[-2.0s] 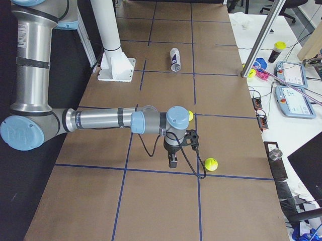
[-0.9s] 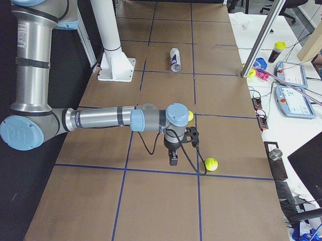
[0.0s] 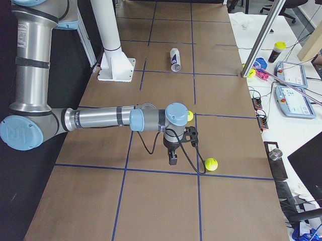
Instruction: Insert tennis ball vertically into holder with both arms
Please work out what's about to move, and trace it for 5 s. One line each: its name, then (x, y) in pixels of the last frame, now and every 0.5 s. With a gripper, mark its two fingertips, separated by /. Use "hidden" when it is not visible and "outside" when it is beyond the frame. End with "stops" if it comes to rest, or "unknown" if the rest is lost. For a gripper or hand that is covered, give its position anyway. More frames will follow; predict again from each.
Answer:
robot's left gripper: outside (179, 1)/(175, 4) (186, 11)/(180, 13) (191, 21)/(182, 22) (187, 34)/(178, 36) (184, 47)/(174, 49) (182, 55)/(171, 57) (182, 59)/(171, 61) (180, 61)/(169, 63) (180, 62)/(169, 65) (180, 64)/(170, 66)
robot's right gripper: (169, 146)/(171, 162) (169, 146)/(171, 162) (169, 145)/(172, 161) (170, 143)/(174, 159) (172, 139)/(176, 155) (173, 137)/(178, 153) (173, 136)/(178, 152) (173, 136)/(178, 151) (173, 136)/(178, 151) (176, 131)/(181, 145) (182, 125)/(188, 138)

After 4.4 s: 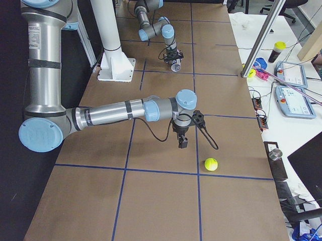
clear tennis ball can: (175, 60) (175, 60) (175, 60) (176, 60) (178, 60) (180, 56) stops
robot's left gripper: (180, 62)/(169, 64) (180, 64)/(170, 66) (180, 64)/(170, 66) (180, 65)/(171, 67) (184, 64)/(176, 66) (186, 57)/(178, 60) (188, 51)/(180, 54) stops
robot's right gripper: (175, 132)/(181, 146) (182, 125)/(187, 139) (186, 122)/(190, 135) (186, 122)/(190, 135) (186, 122)/(190, 135) (189, 117)/(192, 130) (192, 111)/(194, 123) (192, 108)/(194, 120) (189, 107)/(192, 118) (185, 111)/(188, 121) (186, 113)/(188, 121)

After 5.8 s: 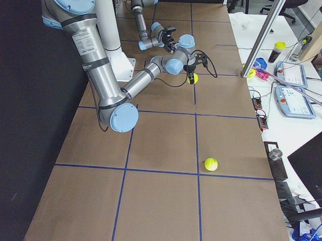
yellow tennis ball: (193, 78) (187, 67) (182, 56) (176, 44) (177, 46) (177, 51) (174, 64) (173, 70) stops
robot's right gripper: (190, 76)/(192, 83) (185, 53)/(185, 61) (179, 43)/(178, 50) (175, 42)/(174, 49) (175, 43)/(175, 49) (176, 41)/(175, 51) (177, 42)/(176, 52) (188, 65)/(188, 75) (204, 107)/(206, 118) (211, 140)/(216, 153) (208, 155)/(214, 168)

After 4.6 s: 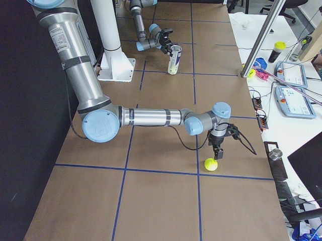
yellow tennis ball: (211, 164) (211, 164) (211, 164) (206, 139) (198, 97) (190, 68) (183, 49) (178, 44) (176, 53) (174, 62) (173, 64)
robot's right gripper: (210, 145)/(216, 158) (207, 156)/(214, 169) (206, 158)/(213, 171) (206, 158)/(212, 167) (204, 109)/(209, 117) (180, 48)/(180, 55) (178, 37)/(176, 44) (177, 39)/(175, 46) (176, 40)/(174, 48) (175, 39)/(173, 49) (178, 43)/(176, 53)

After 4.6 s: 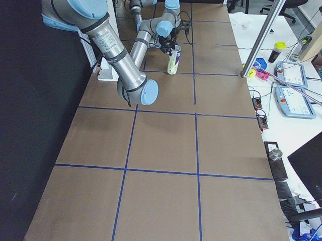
robot's left gripper: (180, 54)/(172, 56) (180, 53)/(171, 56) (180, 50)/(170, 53) (180, 46)/(170, 48) (188, 40)/(179, 42) (200, 31)/(193, 34) (209, 21)/(204, 24) (208, 13)/(206, 18) (204, 6)/(202, 10) (201, 1)/(199, 5) outside
robot's right gripper: (176, 39)/(174, 49) (179, 43)/(177, 54) (180, 44)/(179, 55) (184, 44)/(182, 55) (188, 54)/(187, 66) (190, 64)/(190, 75) (194, 74)/(195, 85) (197, 90)/(199, 103) (196, 110)/(199, 124) (190, 133)/(193, 149) (182, 145)/(184, 162)

